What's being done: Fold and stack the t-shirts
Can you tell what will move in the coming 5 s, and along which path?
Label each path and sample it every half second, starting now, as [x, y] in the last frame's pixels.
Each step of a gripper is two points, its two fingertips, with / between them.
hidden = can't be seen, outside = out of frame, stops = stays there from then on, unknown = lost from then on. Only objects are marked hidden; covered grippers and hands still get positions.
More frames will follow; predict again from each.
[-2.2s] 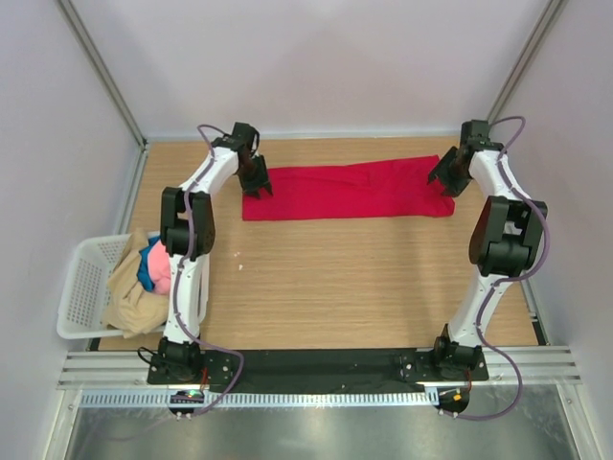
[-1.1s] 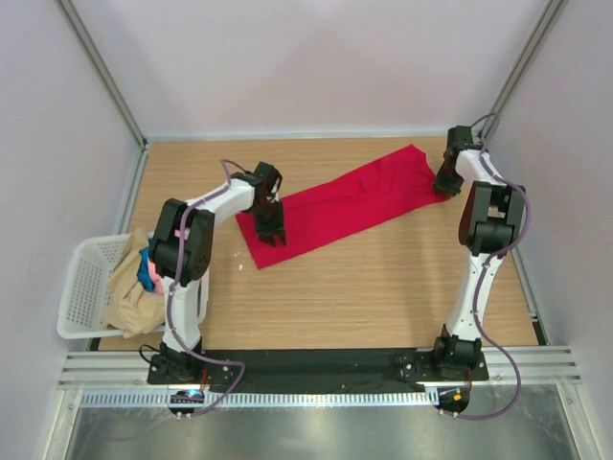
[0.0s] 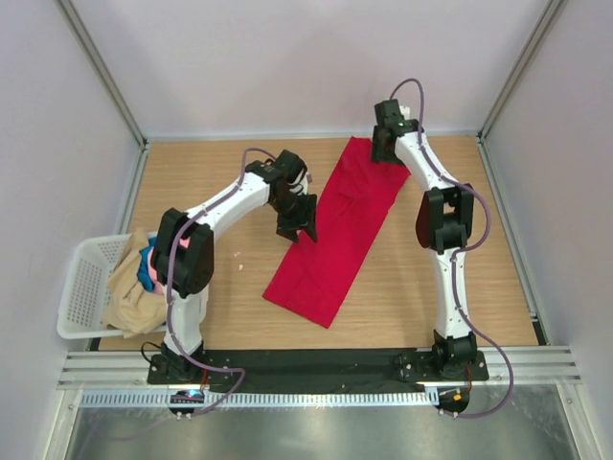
robot's left gripper: [301, 242]/[317, 240] [279, 250]/[297, 249] [269, 260]/[287, 258] [263, 287]/[279, 284] [262, 297]/[275, 294] [265, 302]/[277, 299] [270, 312]/[272, 311] [280, 328]/[283, 327] [274, 291]/[291, 287] [272, 282]/[290, 279] [264, 290]/[281, 287]
robot's right gripper: [380, 161]/[399, 163] [357, 169]/[375, 171] [332, 172]/[355, 172] [343, 236]/[368, 244] [331, 309]/[350, 317] [323, 323]/[339, 330] [335, 330]/[336, 330] [357, 328]/[361, 329] [363, 256]/[388, 263] [326, 182]/[339, 183] [304, 168]/[322, 168]

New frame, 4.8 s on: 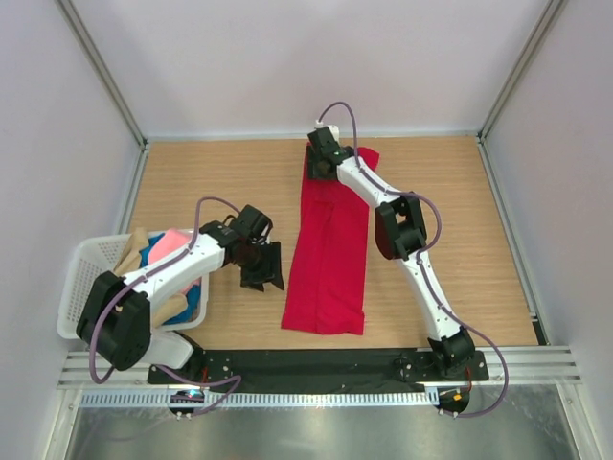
red t-shirt: [331, 240] [327, 229] [327, 229] [327, 229] [327, 229] [327, 233] [328, 240] [328, 217] [328, 206] [328, 203] [328, 201]
robot's left gripper: [266, 289]/[283, 287] [270, 298]/[288, 292] [276, 307]/[292, 299] [283, 312]/[293, 307] [289, 314]/[296, 311] [292, 315]/[292, 315] [289, 327]/[289, 327] [305, 252]/[305, 252] [295, 217]/[295, 217] [298, 211]/[298, 211] [300, 203]/[300, 203]
robot's right gripper: [312, 175]/[330, 175] [307, 168]/[328, 169] [351, 245]/[375, 247] [360, 304]/[373, 308] [357, 312]/[366, 316] [363, 315]/[363, 315] [371, 323]/[371, 323] [356, 255]/[356, 255] [356, 214]/[356, 214] [355, 205]/[355, 205] [356, 199]/[356, 199]

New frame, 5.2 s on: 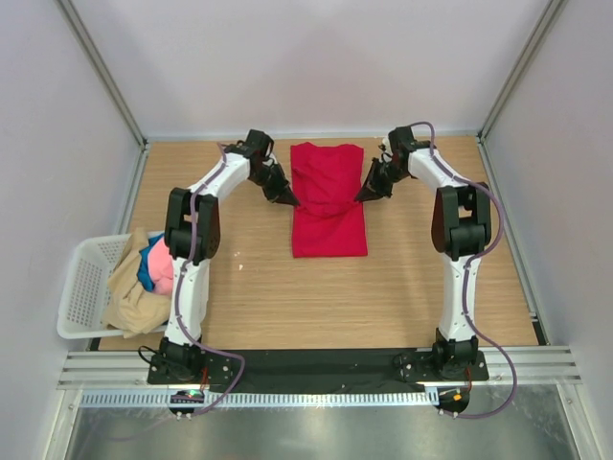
red t-shirt: [329, 200] [329, 200] [329, 200] [329, 200] [329, 200] [329, 200] [329, 200] [329, 200] [329, 201] [331, 224] [327, 253]
robot's left gripper: [299, 204]/[299, 204] [278, 206]/[290, 198] [263, 231]/[276, 225] [261, 239]/[273, 233] [279, 243]/[290, 237] [285, 270]/[295, 265] [290, 262]/[299, 256] [296, 257]/[300, 254] [294, 255]/[294, 255] [293, 283]/[293, 283] [287, 317]/[287, 317]
robot's right gripper: [356, 200]/[356, 200] [367, 186]/[378, 192] [326, 214]/[339, 214] [323, 187]/[337, 187] [339, 200]/[354, 202] [361, 251]/[374, 256] [359, 250]/[371, 256] [358, 249]/[368, 254] [368, 252]/[368, 252] [374, 279]/[374, 279] [372, 306]/[372, 306]

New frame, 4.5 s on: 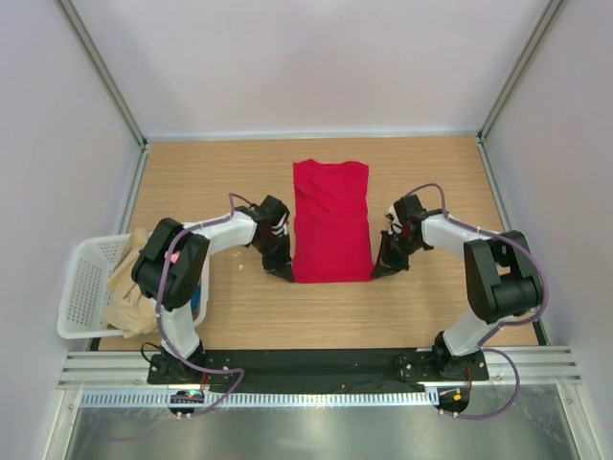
red t-shirt: [331, 222] [327, 253] [329, 258] [330, 251] [329, 242] [326, 233] [326, 227] [328, 222] [329, 220] [329, 220] [329, 215]
robot's left gripper: [293, 280]/[293, 280] [287, 316]/[287, 316] [290, 323]/[290, 323] [295, 291]/[295, 291] [289, 240]/[289, 240] [292, 214]/[292, 214] [296, 200]/[296, 200] [299, 189]/[302, 186] [284, 186]/[293, 180] [313, 216]/[317, 214] [324, 204]/[327, 202]
robot's right gripper: [374, 276]/[374, 276] [372, 304]/[372, 304] [377, 320]/[377, 320] [376, 290]/[376, 290] [367, 242]/[367, 242] [366, 219]/[366, 219] [364, 208]/[364, 208] [362, 195]/[368, 198] [367, 195]/[380, 201] [353, 210]/[353, 210] [349, 195]/[349, 196]

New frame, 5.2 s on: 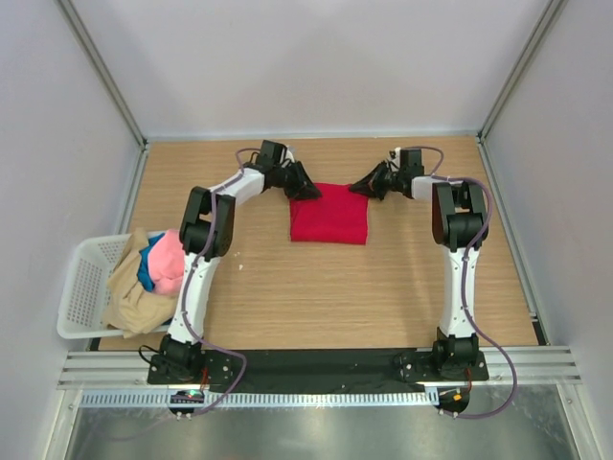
robot's left gripper: [318, 196]/[321, 194] [304, 187]/[307, 184] [324, 191]/[326, 189] [314, 227]/[316, 226] [306, 232]/[308, 231] [300, 230]/[303, 228] [300, 215]/[302, 213] [289, 213]/[296, 209] [273, 230]/[281, 225] [268, 245]/[276, 240] [261, 245]/[268, 240]
robot's right gripper: [351, 189]/[351, 190] [352, 178]/[352, 178] [342, 191]/[343, 191] [343, 234]/[343, 234] [332, 238]/[332, 238] [345, 228]/[345, 228] [338, 204]/[338, 204] [348, 176]/[360, 187] [342, 191]/[359, 195] [335, 194]/[345, 194] [340, 195]/[340, 195]

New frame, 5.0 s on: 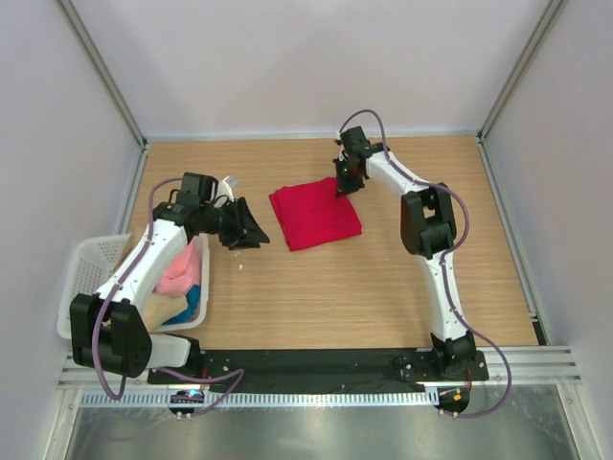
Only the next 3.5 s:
red t-shirt: [315, 214] [375, 195] [422, 178] [436, 170] [445, 164] stops
robot's left gripper: [261, 245]/[268, 240] [254, 250]/[262, 245] [257, 248]/[263, 244] [261, 243]/[266, 239] [262, 244]/[267, 241] [261, 245]/[267, 241] [259, 249]/[266, 245] [258, 265]/[267, 257]
robot's right gripper: [339, 195]/[339, 195] [396, 181]/[396, 181] [455, 153]/[455, 153] [461, 149]/[461, 148] [469, 146]/[470, 146] [473, 144]/[492, 145] [443, 139]/[466, 148] [345, 250]/[365, 267]

